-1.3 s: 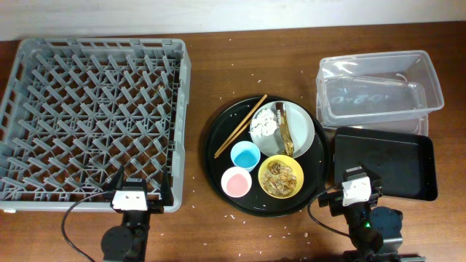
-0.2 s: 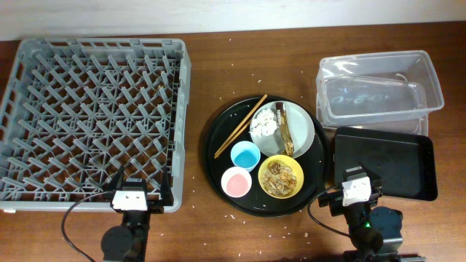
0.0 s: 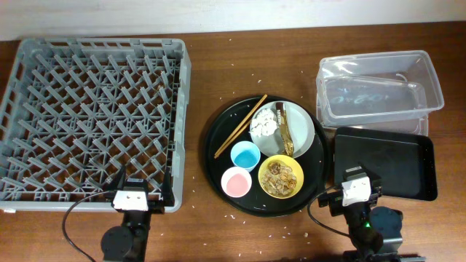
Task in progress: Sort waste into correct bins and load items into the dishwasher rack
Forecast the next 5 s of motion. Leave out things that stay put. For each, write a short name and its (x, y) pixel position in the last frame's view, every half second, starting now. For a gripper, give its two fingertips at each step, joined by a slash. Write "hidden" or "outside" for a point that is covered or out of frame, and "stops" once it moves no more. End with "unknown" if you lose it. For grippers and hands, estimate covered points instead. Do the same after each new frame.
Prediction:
gold wrapper: (284, 129) (290, 131) (296, 133) (302, 135) (337, 115) (366, 99) stops
crumpled white tissue: (264, 124) (264, 124) (264, 124) (264, 124) (264, 124) (264, 125) hidden hidden (339, 88) stops
crumpled white tissue: (267, 119) (267, 119) (267, 119) (267, 119) hidden hidden (282, 116) (282, 116) hidden hidden hidden
robot's left gripper: (126, 166)/(165, 168) (113, 133)/(160, 140) (137, 102)/(178, 109) stops
robot's right gripper: (319, 173)/(357, 163) (318, 144)/(358, 129) (270, 132)/(295, 131) (304, 139)/(304, 139) (349, 81)/(364, 92) (256, 120)/(283, 122) (296, 107)/(297, 107) (320, 85)/(342, 93) (278, 117)/(290, 118) (303, 94)/(303, 94) (313, 87)/(333, 94)

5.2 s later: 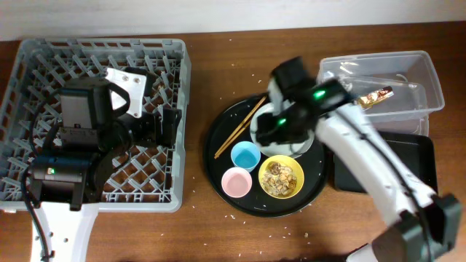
blue cup: (245, 156) (236, 142) (226, 128) (224, 113) (217, 108) (190, 121) (126, 155) (75, 182) (74, 183) hidden hidden
pink cup: (236, 182) (247, 193) (258, 203) (259, 204) (259, 204) (259, 204) (259, 204) (259, 204) (259, 204) (258, 203) (253, 200)
robot's left gripper: (138, 106)/(179, 113) (167, 101)/(201, 108) (208, 104)/(208, 115) (213, 112)/(210, 121) (215, 112)/(211, 122) (213, 108)/(213, 115) (56, 179)/(73, 157) (70, 194)/(81, 173) (93, 157)/(117, 138) (170, 145)/(194, 152) (165, 144)/(189, 149)
robot's right gripper: (259, 136)/(279, 135) (261, 150)/(261, 150) (241, 114)/(241, 114) (235, 97)/(235, 97) (233, 94)/(233, 94) (232, 102)/(243, 74) (248, 124)/(280, 113) (245, 126)/(278, 115) (248, 169)/(273, 165) (254, 206)/(273, 206) (239, 194)/(256, 197)

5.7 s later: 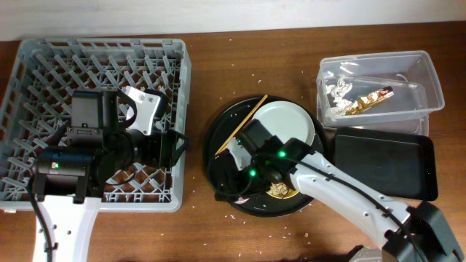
pink cup: (242, 191) (239, 163) (235, 135) (229, 121) (214, 124) (155, 145) (95, 178) (104, 184) (104, 188) (106, 187) (110, 185)
robot's left gripper: (161, 133)/(188, 140) (160, 132)/(189, 139) (160, 132)/(189, 139) (213, 114)/(219, 127) (218, 122)/(216, 134) (113, 147)/(131, 135) (87, 191)/(103, 173) (95, 199)/(112, 181) (94, 192)/(110, 172) (106, 206)/(127, 176) (108, 129)/(143, 122)
robot's right gripper: (216, 198)/(232, 195) (251, 186)/(264, 184) (253, 175)/(253, 175) (240, 117)/(240, 117) (234, 117)/(235, 108) (255, 115)/(282, 110) (260, 116)/(289, 112) (259, 117)/(289, 112) (260, 118)/(290, 114) (260, 118)/(290, 114) (257, 132)/(282, 132)

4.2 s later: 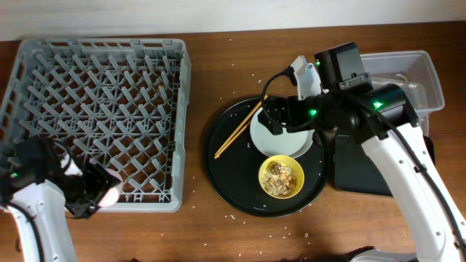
pink cup: (104, 188) (108, 186) (112, 184) (114, 183) (114, 183) (114, 183) (114, 183) (114, 183) (114, 183) (114, 183) hidden
yellow bowl: (281, 177) (281, 177) (281, 177) (283, 179) (305, 166) (340, 145) (364, 138) (357, 146) (323, 169) (292, 187) (273, 188)
food scraps: (280, 179) (280, 179) (280, 179) (281, 181) (305, 169) (344, 152) (369, 158) (374, 172) stops
robot's left gripper: (104, 201)/(119, 181) (101, 196)/(123, 166) (152, 122)/(187, 134) (164, 118)/(197, 130) (164, 118)/(197, 130) (164, 118)/(197, 130) (164, 118)/(197, 130) (164, 120)/(197, 132) (164, 117)/(197, 130) (163, 114)/(196, 119) (204, 121)/(230, 128)
robot's right gripper: (260, 118)/(290, 114) (260, 118)/(291, 114) (263, 152)/(282, 153) (258, 175)/(269, 177) (268, 171)/(268, 171) (327, 135)/(327, 135) (369, 135)/(369, 135) (368, 132)/(368, 132) (352, 129)/(352, 129) (261, 191)/(262, 191) (285, 137)/(303, 140)

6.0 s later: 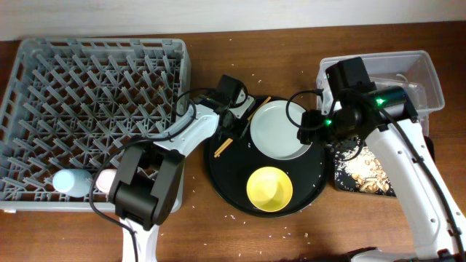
yellow bowl: (269, 188) (270, 188) (270, 188) (270, 188) (270, 188) (270, 188) (270, 188) (270, 188) (270, 188) (271, 188) (284, 183)
wooden chopstick: (242, 125) (240, 128) (239, 130) (239, 130) (239, 130) (220, 123) (190, 113) (173, 111) (173, 118) (173, 122) hidden
wooden chopstick: (241, 131) (241, 131) (241, 132) (241, 132) (242, 132) (242, 132) (242, 132) (242, 132) (242, 132) (241, 132) (226, 106)
robot's left gripper: (236, 126)/(243, 129) (230, 128)/(244, 134) (227, 127)/(238, 132) (230, 132)/(240, 137) (228, 127)/(238, 132) (231, 130)/(231, 131) (183, 85)/(183, 85) (161, 118)/(178, 116) (208, 120)/(229, 124) (221, 154)/(228, 156) (215, 136)/(215, 136)

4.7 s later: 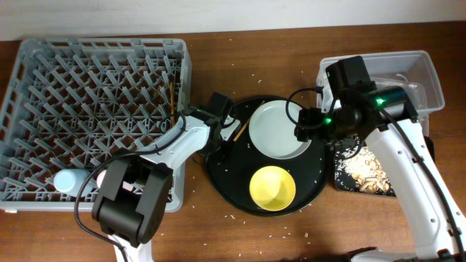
yellow bowl: (272, 188) (284, 183) (284, 183) (283, 183) (280, 184) (281, 183) (271, 162) (229, 138) (171, 123) (128, 114) (113, 117)
wooden chopstick: (241, 131) (208, 107) (172, 116) (170, 126) stops
robot's left gripper: (224, 156)/(225, 156) (172, 117)/(172, 117) (160, 143)/(178, 142) (154, 112)/(179, 111) (251, 170)/(265, 177) (253, 184)/(268, 188) (263, 186)/(271, 189) (132, 109)/(132, 109) (97, 127)/(97, 127) (119, 124)/(119, 123) (104, 126)/(105, 126)
robot's right gripper: (296, 132)/(323, 137) (296, 133)/(323, 137) (296, 132)/(323, 136) (261, 180)/(283, 180) (307, 141)/(328, 148) stops

